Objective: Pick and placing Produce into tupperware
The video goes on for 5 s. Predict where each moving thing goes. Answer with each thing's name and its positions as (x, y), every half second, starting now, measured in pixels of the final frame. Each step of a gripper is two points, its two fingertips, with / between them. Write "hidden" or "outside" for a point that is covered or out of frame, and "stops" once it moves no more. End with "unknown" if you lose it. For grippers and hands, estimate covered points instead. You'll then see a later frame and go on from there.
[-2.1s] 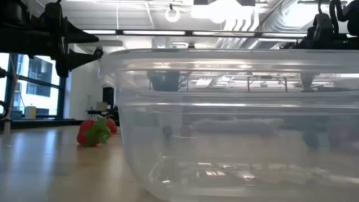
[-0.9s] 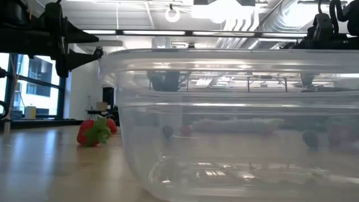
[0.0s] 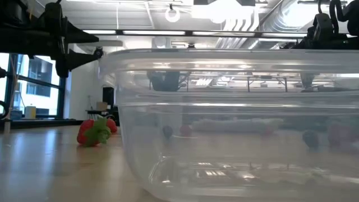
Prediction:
small strawberry with long stem: (268, 130) (268, 130) (268, 130) (268, 130) (268, 130) (268, 130) (268, 130) (268, 130) (267, 130) (260, 117) (227, 44)
robot's left gripper: (101, 54)/(102, 37) (101, 54)/(102, 35) (101, 55)/(102, 35) (100, 56)/(102, 36) (102, 40)/(101, 23) (114, 32)/(117, 19) (124, 28)/(127, 14) (124, 28)/(127, 14) (123, 30)/(127, 15) (123, 30)/(127, 15) (121, 32)/(125, 18)
robot's right gripper: (272, 60)/(272, 60) (272, 60)/(272, 60) (272, 59)/(272, 59) (272, 60)/(272, 60) (275, 35)/(275, 35) (265, 51)/(265, 51) (261, 88)/(265, 93) (252, 121)/(256, 122) (251, 125)/(255, 125) (252, 123)/(252, 123) (213, 40)/(213, 40)

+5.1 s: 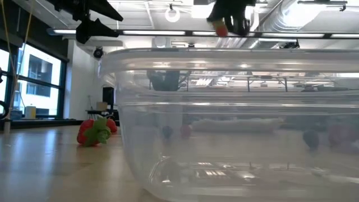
small strawberry with long stem: (220, 29) (246, 25) (294, 114) (267, 146) stops
robot's left gripper: (121, 33)/(125, 19) (117, 38)/(121, 25) (116, 40)/(120, 27) (116, 40)/(120, 27) (116, 40)/(120, 27) (94, 75)/(99, 71) (92, 109)/(100, 106) (92, 115)/(104, 112) (103, 118)/(116, 112) (106, 117)/(118, 110) (102, 118)/(115, 112)
robot's right gripper: (209, 19)/(209, 19) (230, 15)/(230, 15) (259, 42)/(259, 47) (272, 58)/(275, 63) (326, 31)/(330, 32) (321, 42)/(326, 46) (305, 41)/(309, 45) stops

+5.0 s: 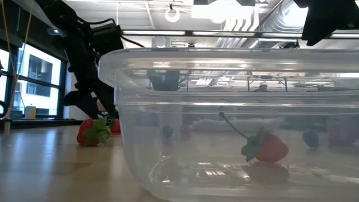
large leafy strawberry: (114, 126) (114, 126) (115, 126) (115, 126) (115, 122) (129, 82) (143, 41) (154, 4) hidden (223, 30) (206, 86)
robot's left gripper: (102, 118)/(115, 112) (103, 118)/(114, 112) (104, 124)/(115, 119) (108, 122)/(117, 118) (109, 122)/(109, 121) (127, 102)/(127, 102) (158, 34)/(158, 34) outside outside (210, 26)/(210, 26) (192, 77)/(192, 77)
robot's right gripper: (305, 41)/(309, 45) (305, 41)/(309, 45) (305, 41)/(310, 45) (305, 41)/(310, 46) (305, 42)/(310, 46) (306, 42)/(311, 46) (303, 43)/(308, 47) (295, 46)/(299, 49) (289, 43)/(293, 47) (288, 41)/(291, 45) (287, 40)/(290, 44)

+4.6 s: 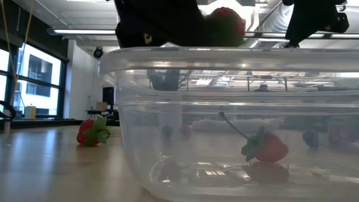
small strawberry with long stem: (266, 147) (263, 145) (257, 143) (254, 143) stops
large leafy strawberry: (223, 30) (202, 99) (178, 140) (172, 140) stops
dark purple berry with stem: (311, 139) (311, 139) (311, 139) (311, 139) (311, 139) (311, 139) (311, 139) (311, 139) (311, 139) (303, 139) (255, 50)
robot's left gripper: (208, 40)/(208, 40) (189, 83)/(189, 83) (182, 74)/(189, 60) (121, 31)/(123, 32) (89, 71)/(92, 72) (94, 86)/(96, 86) (92, 86)/(95, 86) (94, 85)/(96, 84) (94, 85)/(97, 84) (96, 85)/(99, 83) (97, 84)/(101, 83)
robot's right gripper: (287, 40)/(291, 45) (287, 40)/(290, 44) (288, 40)/(291, 44) (319, 45)/(323, 50) (327, 48)/(331, 54) (330, 63)/(331, 68) (337, 126)/(329, 127) (327, 132)/(314, 131) (333, 153)/(319, 149) (328, 155)/(327, 155) (278, 61)/(278, 61)

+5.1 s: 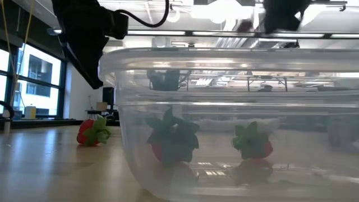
dark purple berry with stem: (245, 27) (243, 26) (250, 113) (268, 166) (276, 167) stops
robot's left gripper: (99, 84)/(102, 82) (102, 83)/(105, 81) (103, 83)/(105, 80) (103, 83)/(105, 80) (104, 83)/(105, 80) (133, 84)/(134, 78) (115, 89)/(115, 88) (93, 105)/(92, 104) (88, 120)/(89, 120) (90, 127)/(90, 127) (94, 123)/(94, 123)
robot's right gripper: (267, 35)/(267, 35) (286, 37)/(286, 37) (285, 47)/(285, 47) (293, 50)/(285, 67) (265, 48)/(264, 55) (265, 18)/(267, 24) outside outside stops

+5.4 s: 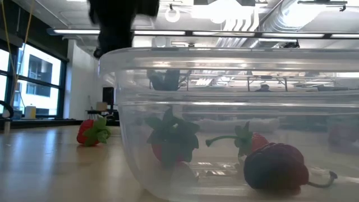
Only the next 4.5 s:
pink-red raspberry: hidden hidden (164, 41) (160, 36) (257, 102) (323, 145) stops
robot's left gripper: (134, 61)/(134, 58) (168, 4)/outside (173, 40)/(173, 34) (163, 37)/(161, 27) (168, 51)/(160, 11) (139, 28)/(137, 9) (121, 24)/(121, 11) stops
robot's right gripper: outside outside outside outside outside (318, 12)/(327, 17) outside (342, 109)/outside (338, 114)/outside (342, 120)/outside

